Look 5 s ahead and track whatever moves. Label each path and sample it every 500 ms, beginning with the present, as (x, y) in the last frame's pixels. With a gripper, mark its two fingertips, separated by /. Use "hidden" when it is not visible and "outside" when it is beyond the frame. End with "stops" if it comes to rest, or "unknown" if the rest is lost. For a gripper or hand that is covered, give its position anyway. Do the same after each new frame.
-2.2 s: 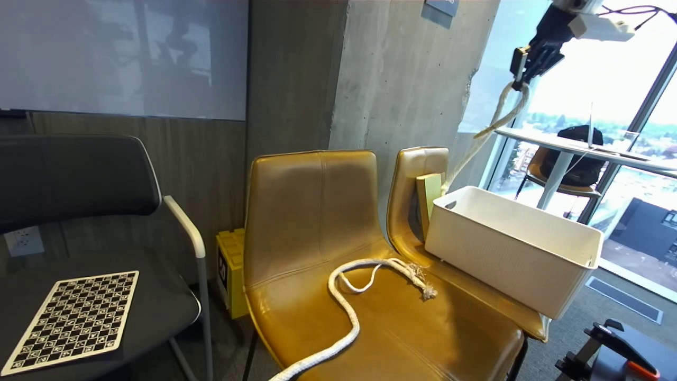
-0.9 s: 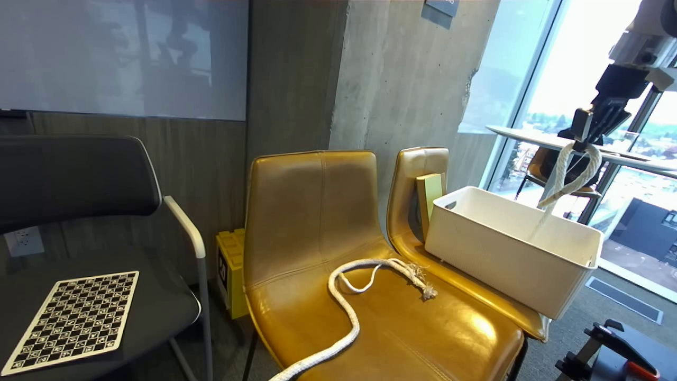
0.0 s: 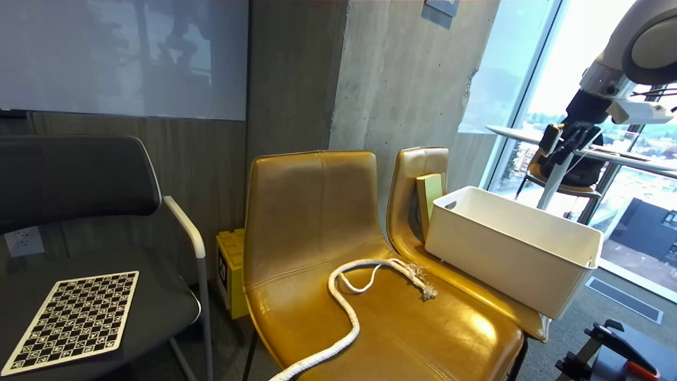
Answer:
long thick white rope: (350, 313) (350, 313) (350, 313) (350, 313) (350, 313) (350, 313) (350, 313) (350, 313) (354, 314) (367, 288) (388, 233)
gripper: (557, 162)/(541, 164) (539, 146)/(515, 148) (498, 159)/(474, 164) (450, 222)/(420, 235) (407, 266)/(371, 281) (391, 301)/(354, 318) (373, 309)/(335, 322) (373, 317)/(340, 329) (362, 320)/(349, 324) (357, 307)/(352, 308) (362, 214)/(357, 215)

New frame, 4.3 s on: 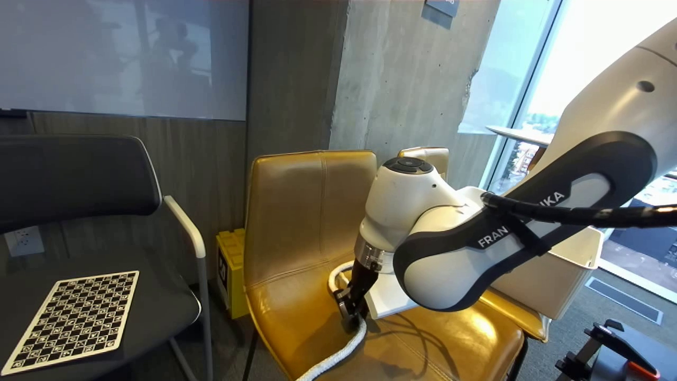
long thick white rope: (358, 314) (379, 259) (400, 203) (440, 155) (519, 129) (553, 135) (544, 152) hidden hidden hidden hidden
gripper: (360, 318)/(355, 319) (355, 266)/(350, 267) (386, 160)/(381, 160) (459, 101)/(455, 100) (555, 71)/(551, 70) (587, 77)/(582, 76) (579, 102)/(565, 101) (566, 103)/(536, 100) (514, 125)/(485, 124) (460, 168)/(431, 177) (419, 213)/(392, 228)

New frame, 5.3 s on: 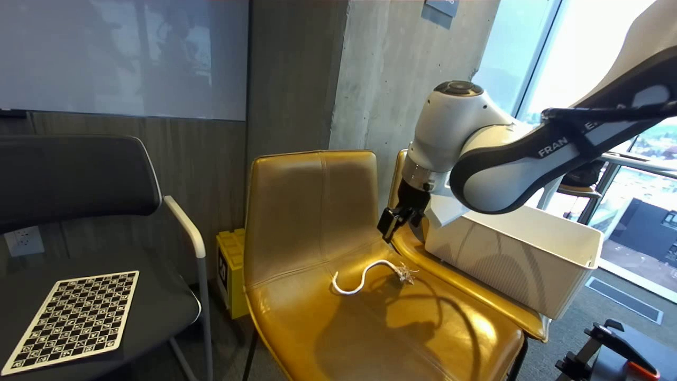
short thin white rope: (372, 276) (372, 276) (372, 276) (372, 276) (384, 272) (387, 267) (396, 235) (455, 188) (514, 141) (528, 150) (543, 159)
gripper: (413, 224)/(387, 239) (409, 242)/(385, 257) (412, 253)/(389, 267) (407, 259)/(388, 271) (407, 260)/(402, 263) (406, 256)/(404, 257) (408, 212)/(406, 213) (454, 154)/(452, 154) (525, 127)/(523, 128) (543, 134)/(541, 135) (544, 143)/(542, 143)

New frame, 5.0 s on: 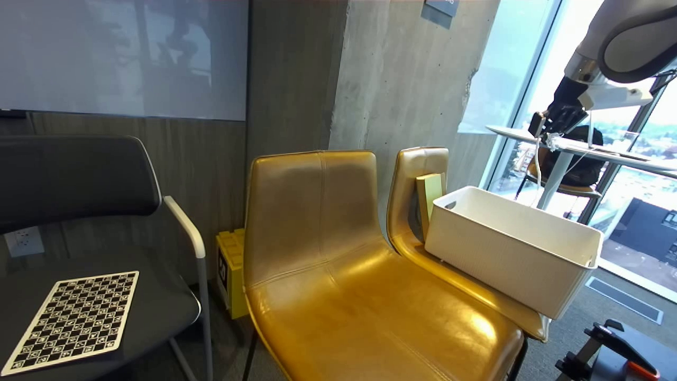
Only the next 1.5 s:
short thin white rope: (543, 159) (520, 189) hidden hidden
gripper: (544, 143)/(542, 143) (545, 150)/(538, 152) (553, 152)/(530, 156) (573, 157)/(542, 161)

